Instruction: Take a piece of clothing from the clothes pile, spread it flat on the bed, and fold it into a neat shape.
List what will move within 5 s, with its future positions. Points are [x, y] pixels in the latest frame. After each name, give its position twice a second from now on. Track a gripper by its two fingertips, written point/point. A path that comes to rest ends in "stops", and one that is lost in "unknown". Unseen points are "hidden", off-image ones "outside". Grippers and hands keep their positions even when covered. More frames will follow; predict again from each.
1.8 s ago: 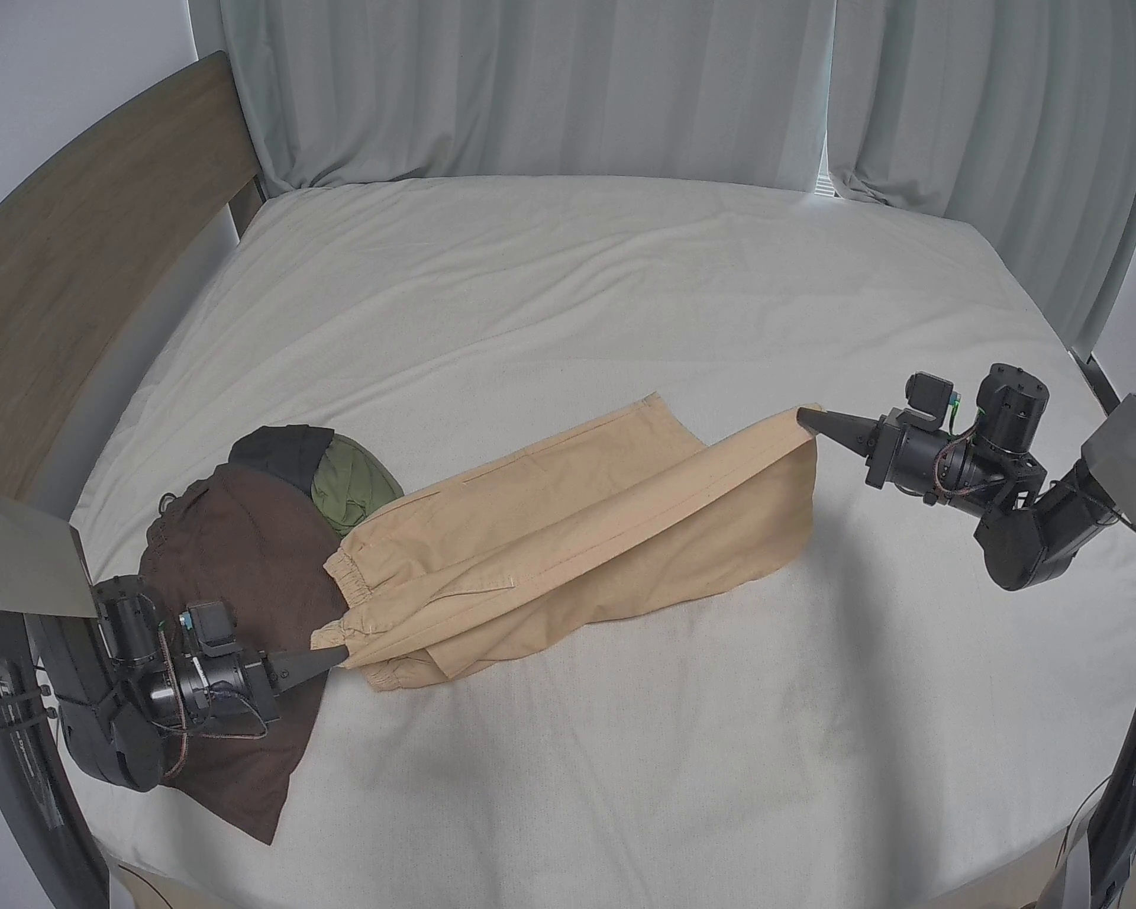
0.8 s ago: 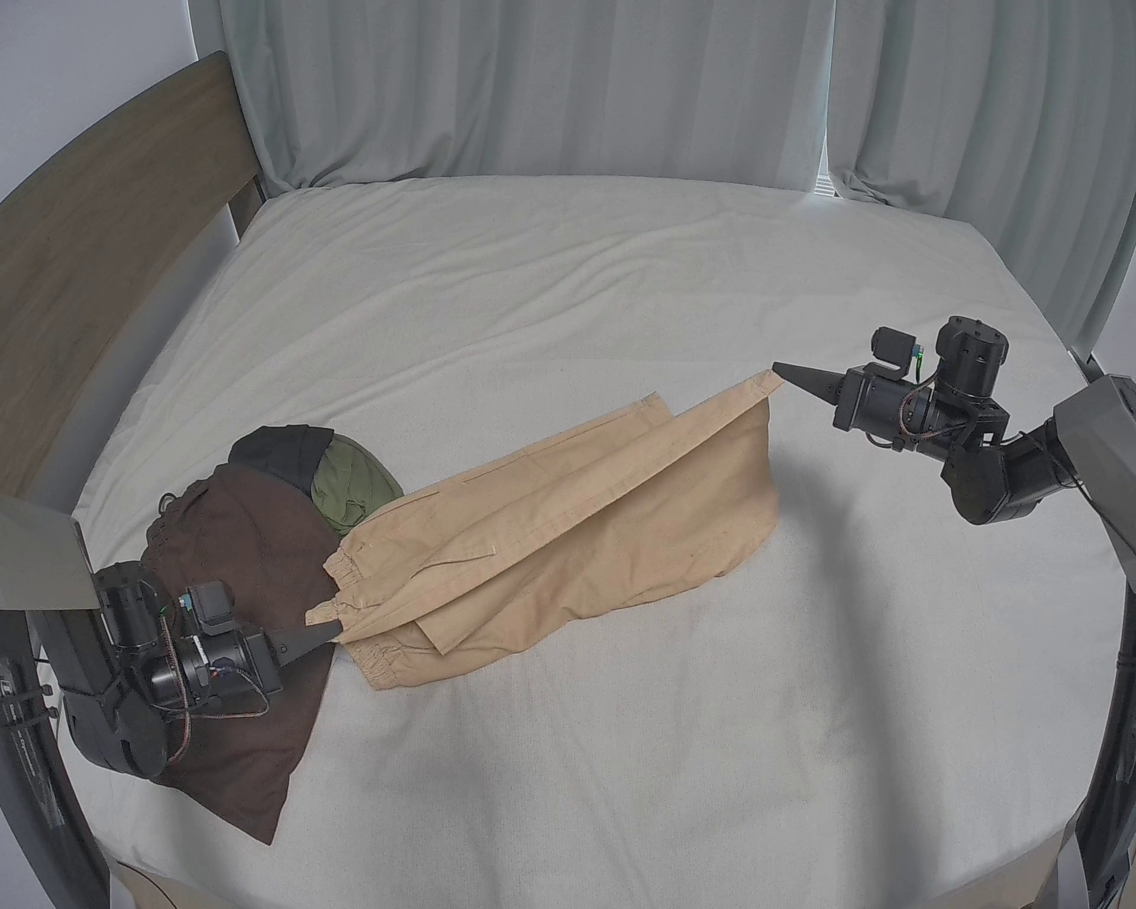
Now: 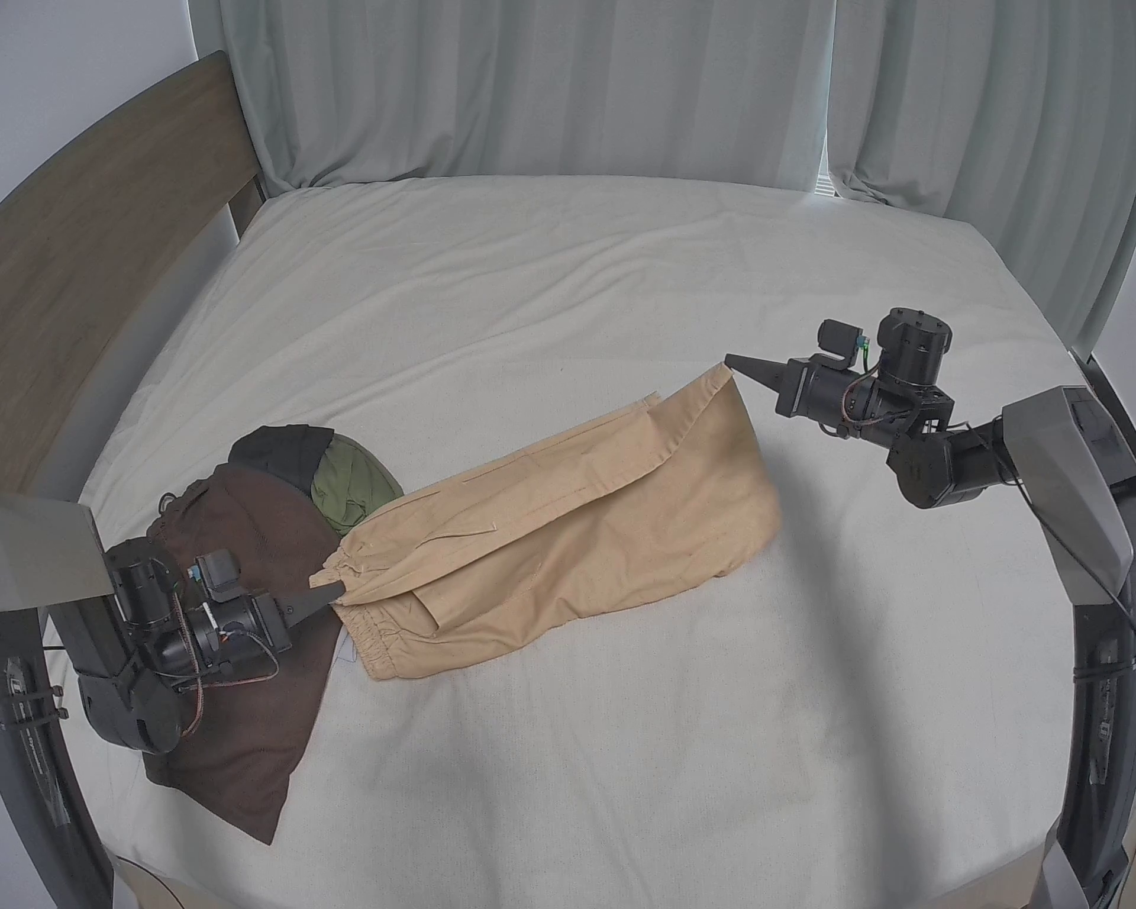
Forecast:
robot's left gripper: [339, 589]/[342, 589] [334, 586]/[338, 586] [305, 559]/[340, 541] [314, 551]/[349, 533] [318, 538]/[358, 537] [314, 534]/[360, 544] [316, 539]/[365, 555] stops
robot's right gripper: [729, 358]/[730, 358] [719, 368]/[721, 368] [701, 361]/[743, 364] [711, 430]/[754, 433] [727, 473]/[766, 474] [719, 529]/[758, 526] [711, 554]/[751, 551] [693, 573]/[735, 571] [662, 558]/[705, 569] [639, 539]/[683, 556] [655, 556]/[666, 560]

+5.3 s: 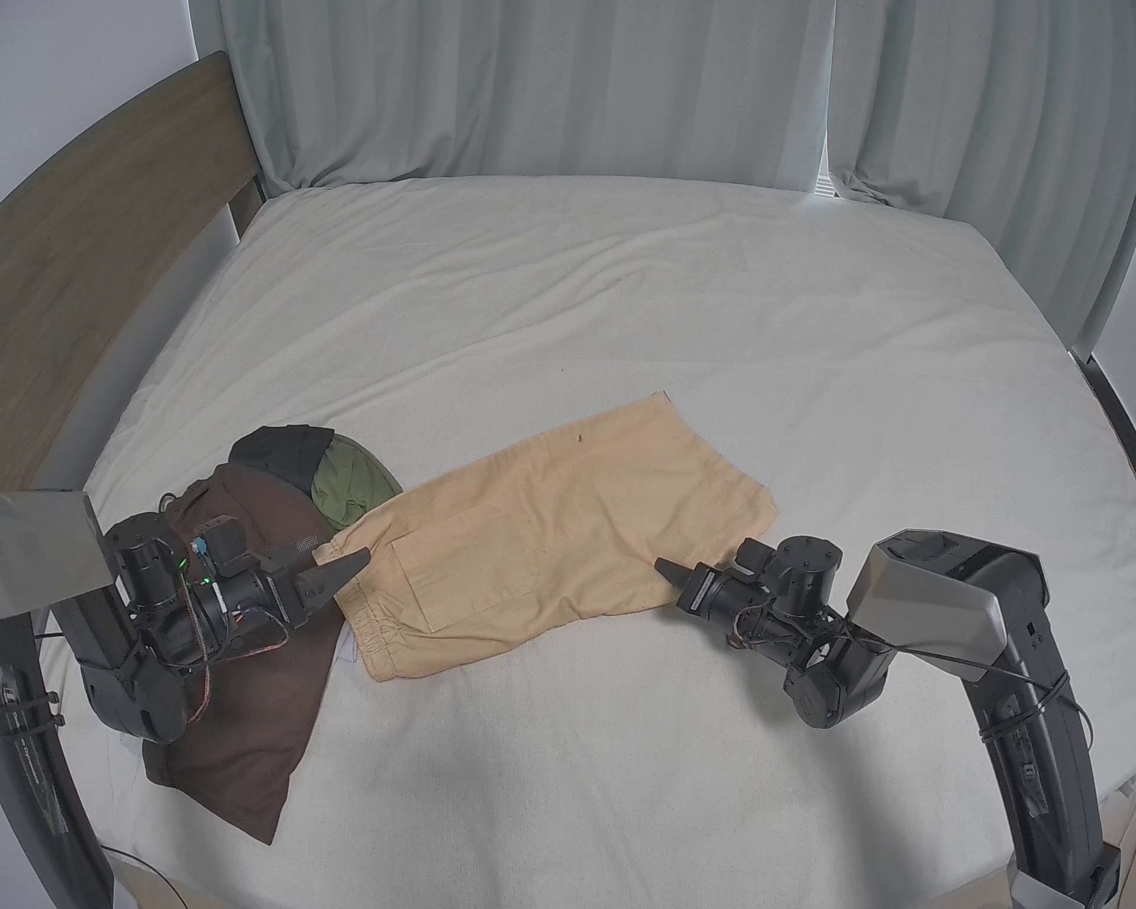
tan shorts: [552, 536] [566, 552] [589, 583] [613, 614] [629, 636] stops
robot's left gripper: [318, 540]/[366, 556] [317, 541]/[366, 557] [318, 543]/[367, 559] [319, 545]/[368, 561] [328, 546]/[376, 563] [343, 554]/[386, 580] [349, 557]/[388, 591] [348, 561]/[386, 599] [349, 568]/[385, 609] [350, 573]/[384, 621] [354, 591]/[387, 639]
robot's right gripper: [661, 562]/[664, 563] [679, 580]/[681, 581] [701, 613]/[704, 613] [728, 666]/[731, 667] [747, 709]/[750, 709] [723, 714]/[773, 715] [722, 799]/[776, 775] [738, 783]/[781, 730] [784, 724]/[817, 662] [801, 654]/[835, 606] [809, 616]/[843, 577]

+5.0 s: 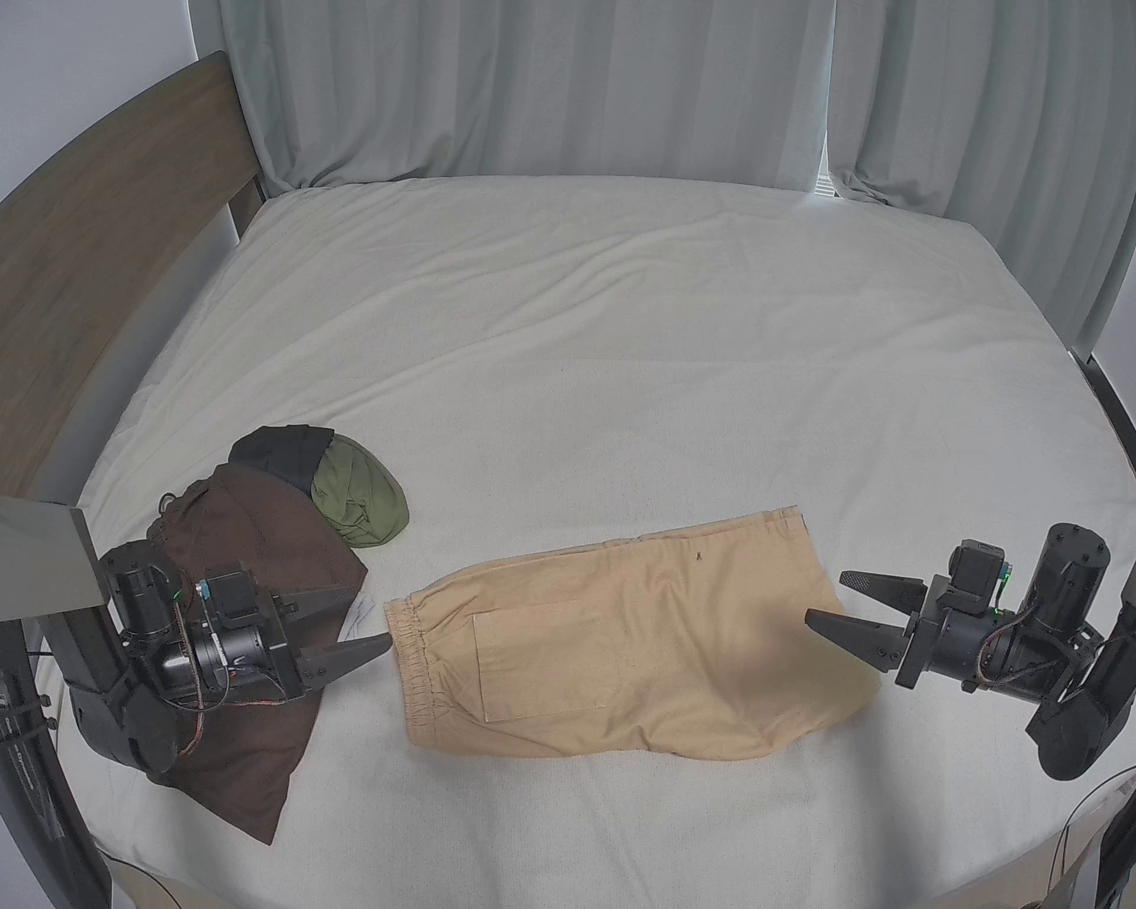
tan shorts: [632, 643] [632, 643] [632, 643] [632, 643] [632, 643] [632, 643] [629, 644] [620, 648] [610, 653] [589, 660] [568, 668]
robot's left gripper: [354, 592]/[388, 640] [365, 629]/[400, 658] [390, 662]/[430, 684] [408, 680]/[452, 694] [427, 681]/[474, 677] [436, 678]/[482, 673] [453, 678]/[459, 677] [448, 668]/[453, 667] [432, 675]/[437, 673] [403, 675]/[408, 673] [381, 679]/[385, 678]

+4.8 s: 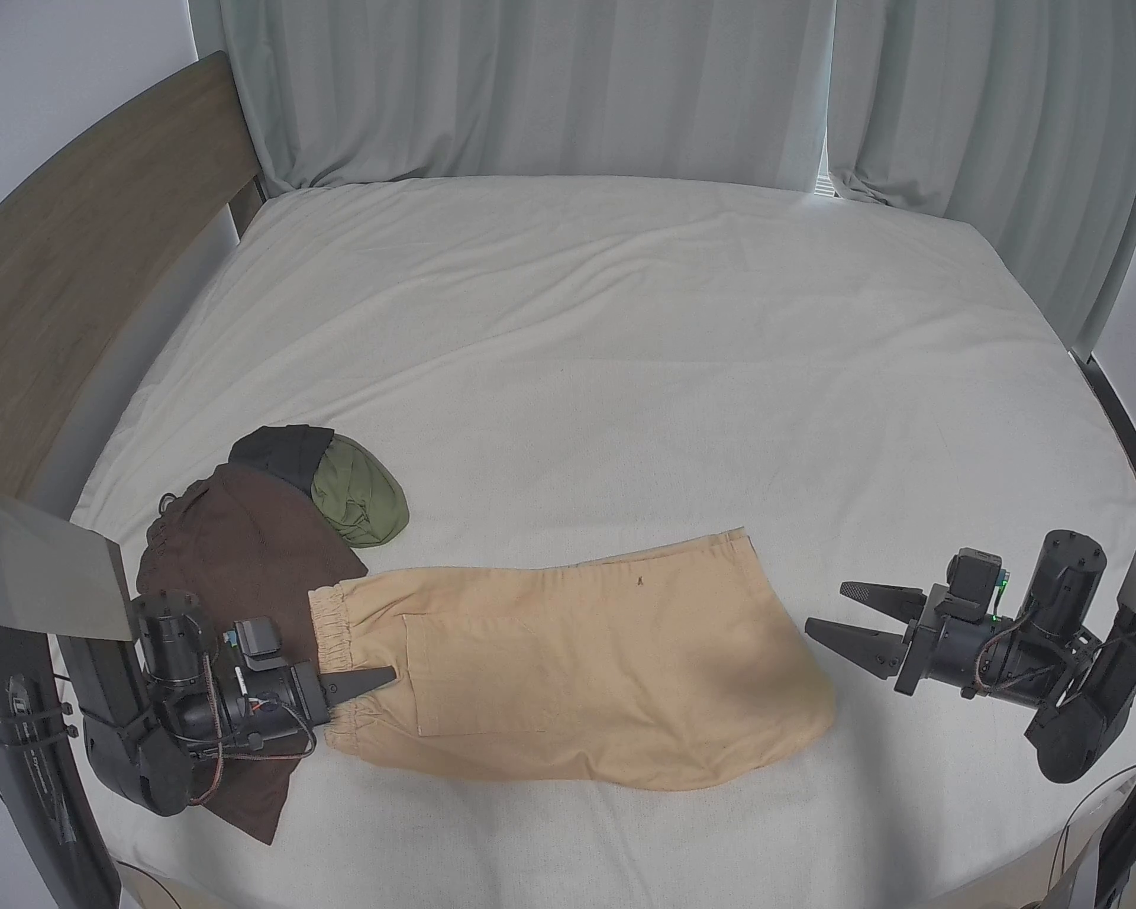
tan shorts: [573, 666] [556, 673] [543, 679] [541, 680] [557, 680] [578, 680] [592, 678] [598, 677] [605, 676] [617, 675] [628, 673]
robot's left gripper: [389, 676]/[393, 675] [366, 681]/[370, 680] [351, 683]/[354, 682] [347, 681]/[350, 680] [377, 674]/[381, 673] [431, 668]/[435, 668] [470, 656]/[475, 656] [487, 654]/[492, 653] [506, 654]/[511, 653] [543, 647]/[549, 647] [572, 643]/[578, 642]

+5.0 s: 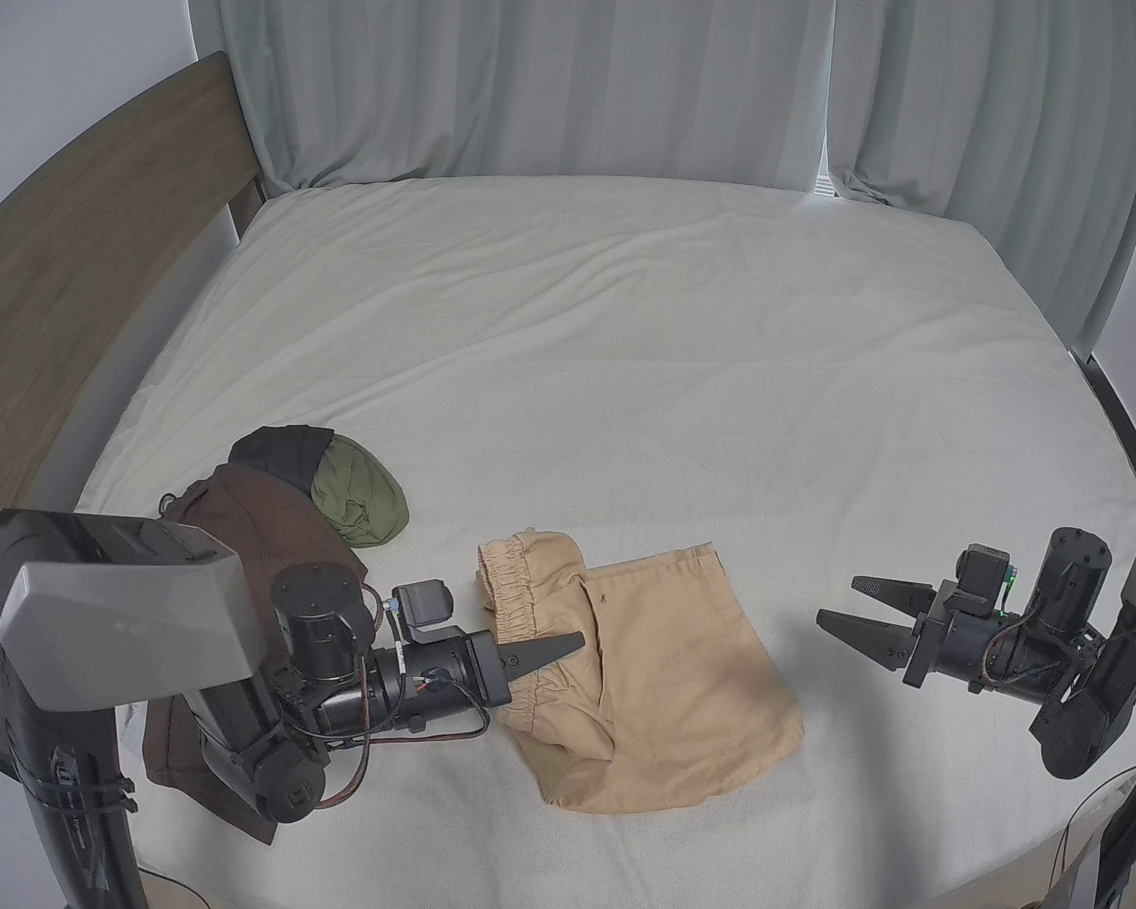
tan shorts: [628, 673] [639, 673] [645, 677] [650, 679] [658, 683] stops
robot's left gripper: [573, 642]/[579, 641] [615, 637]/[622, 636] [654, 657]/[661, 656] [665, 664]/[673, 663] [644, 668]/[700, 659] [598, 628]/[653, 620] [474, 572]/[532, 584] [330, 534]/[386, 563] [252, 514]/[307, 551] [221, 530]/[278, 569] [227, 568]/[284, 608]
robot's right gripper: [821, 614]/[855, 580] [823, 608]/[858, 576] [826, 603]/[860, 571] [827, 602]/[861, 570] [828, 602]/[863, 570] [824, 609]/[858, 577] [821, 617]/[855, 584] [817, 626]/[852, 592] [806, 646]/[843, 610] [801, 660]/[839, 624] [797, 675]/[836, 640]

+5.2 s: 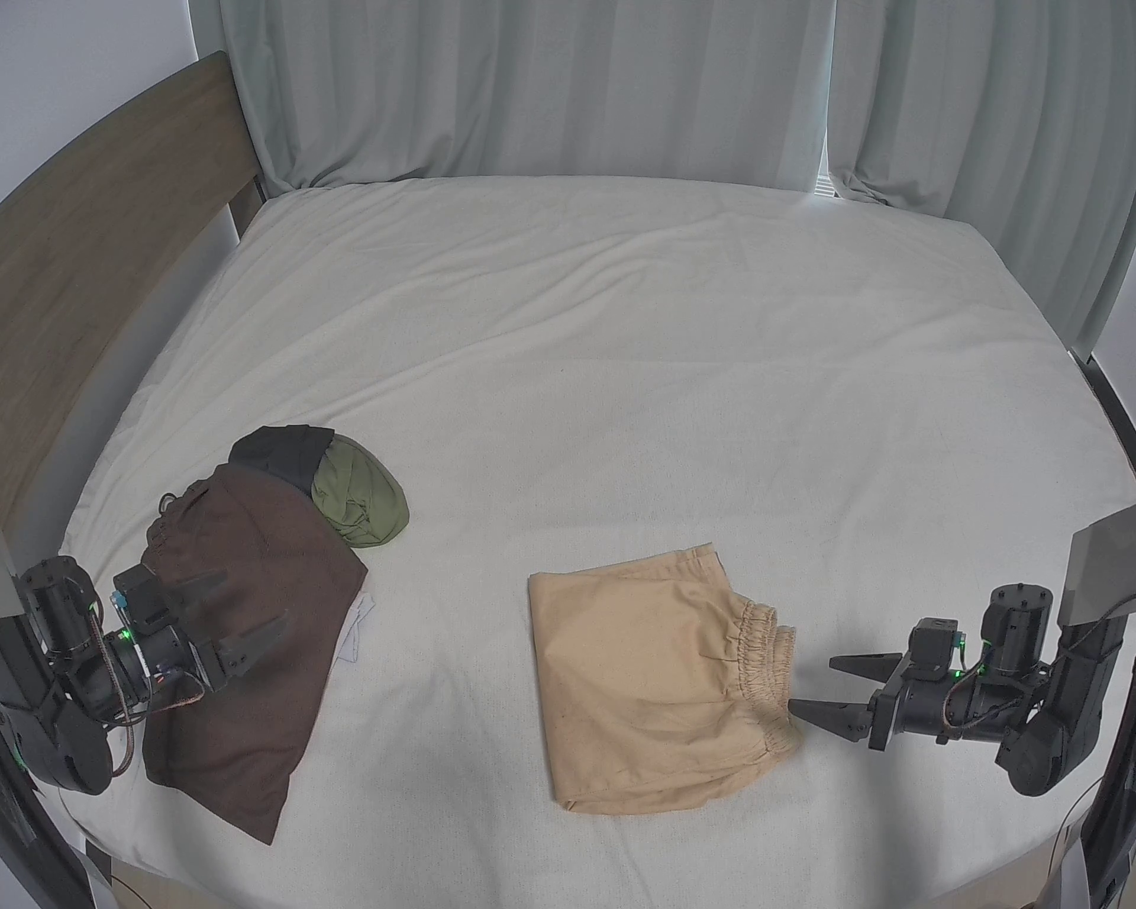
tan shorts: [660, 684] [660, 684] [660, 684] [660, 684] [657, 682] [657, 681] [661, 674] [656, 643] [649, 591] [644, 535] [639, 479]
robot's left gripper: [228, 576]/[286, 618] [241, 587]/[297, 633] [243, 593]/[299, 640] [247, 599]/[303, 647] [251, 605]/[308, 654] [254, 608]/[311, 657] [254, 607]/[311, 657] [262, 610]/[318, 661] stops
robot's right gripper: [791, 700]/[832, 659] [778, 733]/[819, 695] [765, 739]/[806, 706] [723, 748]/[762, 727] [705, 727]/[747, 708] [721, 724]/[729, 720] [718, 711]/[726, 707] [709, 647]/[716, 643] [692, 553]/[700, 550] [687, 488]/[693, 487] [682, 430]/[688, 432]

